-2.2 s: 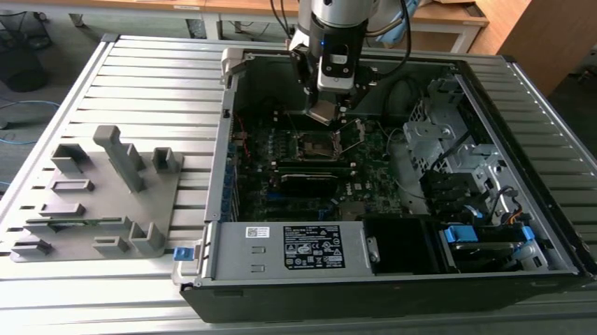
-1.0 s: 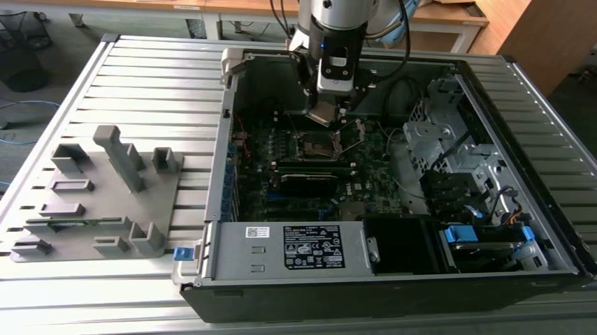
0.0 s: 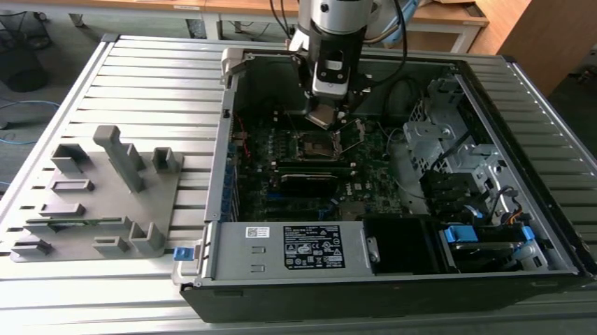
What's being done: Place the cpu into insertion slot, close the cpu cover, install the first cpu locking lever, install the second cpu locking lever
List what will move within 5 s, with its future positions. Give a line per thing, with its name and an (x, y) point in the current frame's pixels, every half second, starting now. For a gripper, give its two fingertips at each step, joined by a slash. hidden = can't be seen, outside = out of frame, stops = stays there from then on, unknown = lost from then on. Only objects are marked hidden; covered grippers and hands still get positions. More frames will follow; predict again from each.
square silver CPU: (323, 116) (322, 119) (322, 122) (322, 124) (322, 124) (322, 125) (322, 125) (321, 126) stops
gripper: (334, 134)/(315, 122) (333, 137)/(316, 125) (333, 140)/(317, 127) (333, 141)/(317, 127) (332, 141)/(317, 128) (332, 142)/(317, 128) (332, 142)/(317, 128) (332, 143)/(317, 129) (332, 144)/(318, 130) stops

